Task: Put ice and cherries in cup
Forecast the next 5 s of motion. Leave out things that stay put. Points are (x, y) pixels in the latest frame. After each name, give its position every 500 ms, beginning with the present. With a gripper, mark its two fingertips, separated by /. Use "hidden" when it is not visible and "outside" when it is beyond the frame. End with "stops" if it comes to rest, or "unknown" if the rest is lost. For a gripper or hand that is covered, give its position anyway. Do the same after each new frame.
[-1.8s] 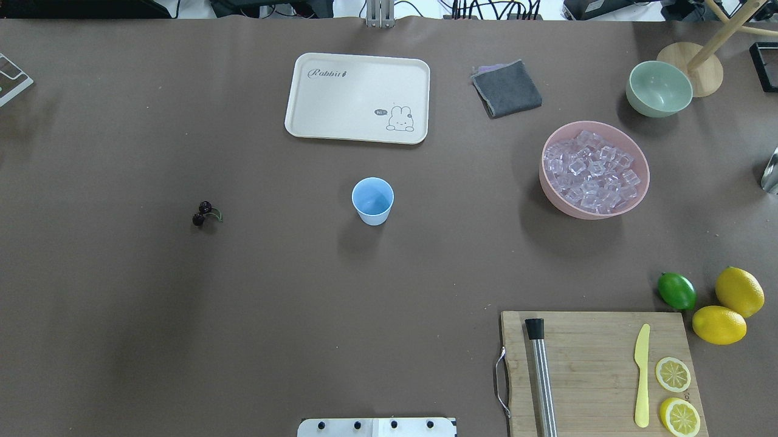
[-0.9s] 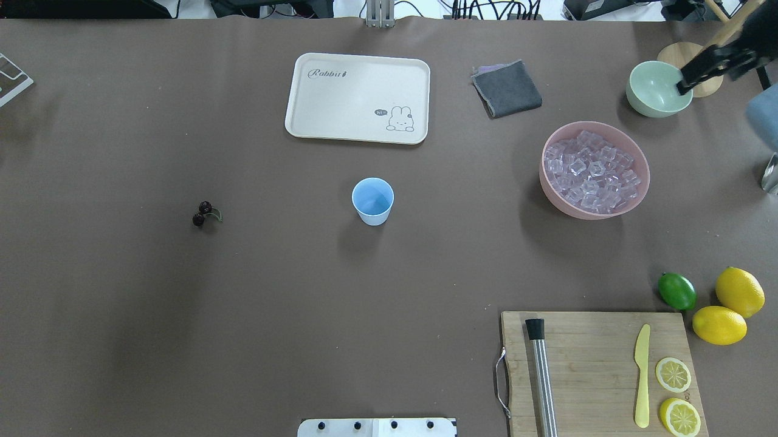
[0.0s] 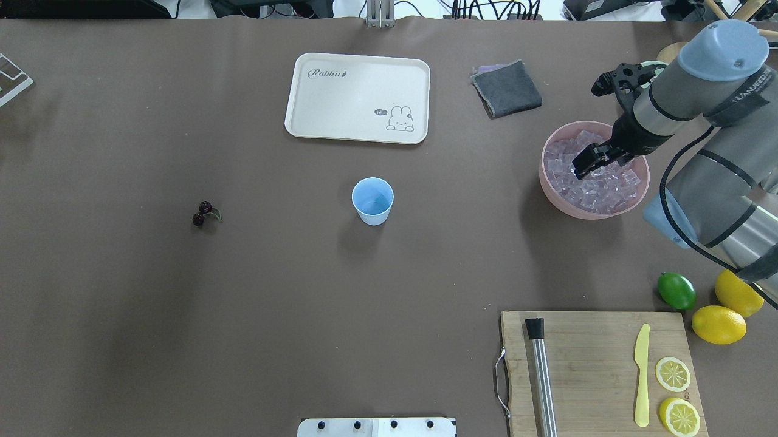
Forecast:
clear ice cube: (590, 188) (590, 188) (590, 188) (592, 188) (596, 186) (581, 170) (536, 140) (474, 161) hidden hidden hidden
robot's right gripper: (578, 175)/(615, 163) (578, 180)/(613, 168) (585, 185)/(616, 175) (584, 190)/(611, 181) (589, 187)/(601, 183) (589, 174)/(601, 170) (525, 142)/(539, 140) (406, 190)/(421, 188) (360, 206)/(375, 205) (358, 201)/(371, 200) (354, 187)/(387, 184)

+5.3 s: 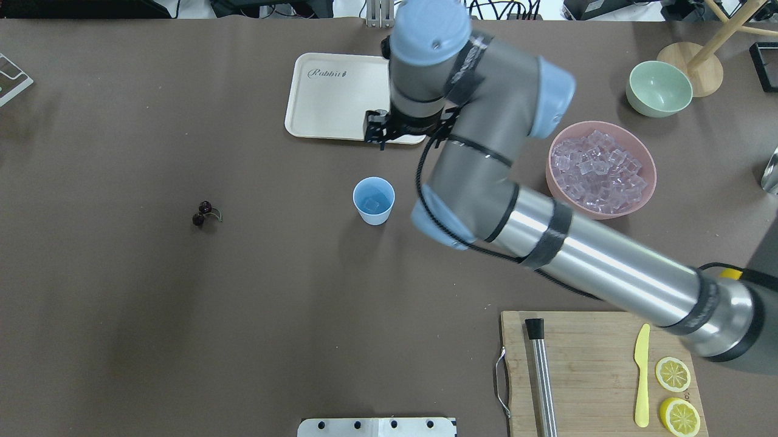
clear ice cube: (582, 170) (582, 170) (582, 170) (582, 170) (583, 171) (585, 173) (569, 164) (552, 156) (501, 156) (400, 171) (375, 184)
robot's right gripper: (386, 148)/(435, 145) (528, 153)/(574, 141) (563, 172)/(604, 156) (567, 173)/(606, 157) (572, 176)/(611, 160) (578, 174)/(600, 165) (579, 172)/(599, 163) (574, 155)/(596, 146) (452, 156)/(477, 151) (368, 171)/(393, 168) (357, 184)/(382, 180)

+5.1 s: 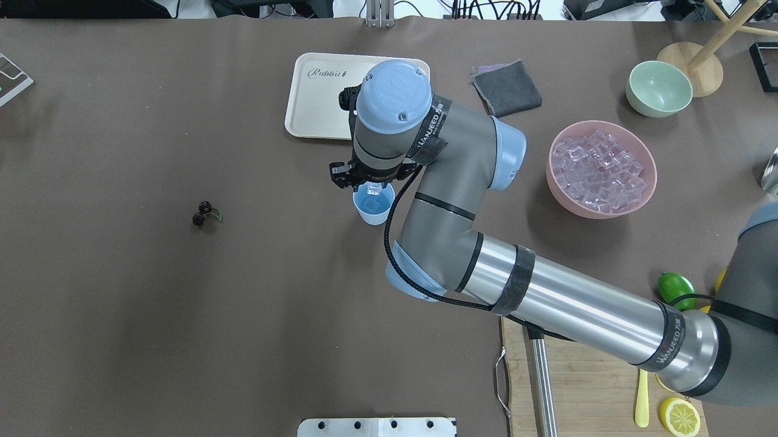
pair of dark cherries: (204, 214) (204, 214) (204, 214) (204, 214) (204, 214) (204, 214) (204, 214) (204, 214) (204, 214) (208, 212) (233, 188)
robot's left gripper: outside outside outside (64, 132)/(109, 139) (156, 171)/(198, 176) (177, 190)/(218, 195) (183, 203)/(223, 207) (190, 212)/(224, 215) (191, 214)/(222, 216) (206, 214)/(213, 215) (216, 194)/(223, 194)
robot's right gripper: (356, 187)/(380, 184) (348, 189)/(386, 182) (390, 135)/(437, 128) (566, 92)/(605, 77) (741, 102)/(773, 80) outside outside outside outside outside outside

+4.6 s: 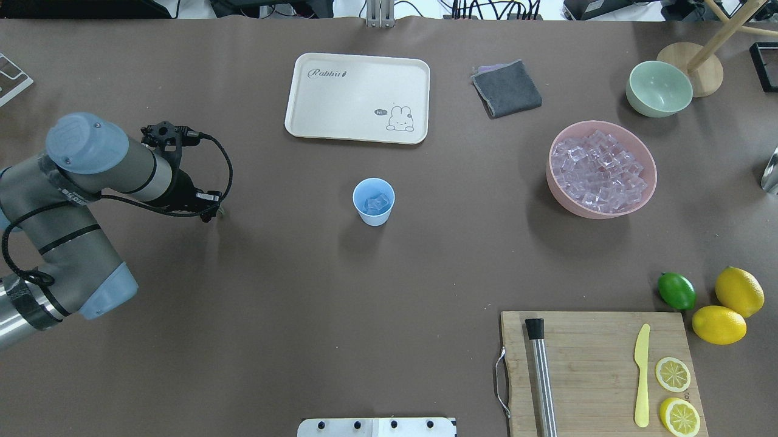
pair of dark cherries: (209, 211) (240, 181) (284, 160) (335, 168) (362, 188) (373, 202) stops
robot's left gripper: (208, 212)/(215, 213) (221, 187)/(228, 187) (287, 156)/(293, 156) (341, 165)/(346, 164) (360, 188)/(365, 187) (369, 202)/(375, 202) (357, 200)/(392, 197) (282, 172)/(325, 167) (143, 140)/(186, 142) outside/(6, 116) outside

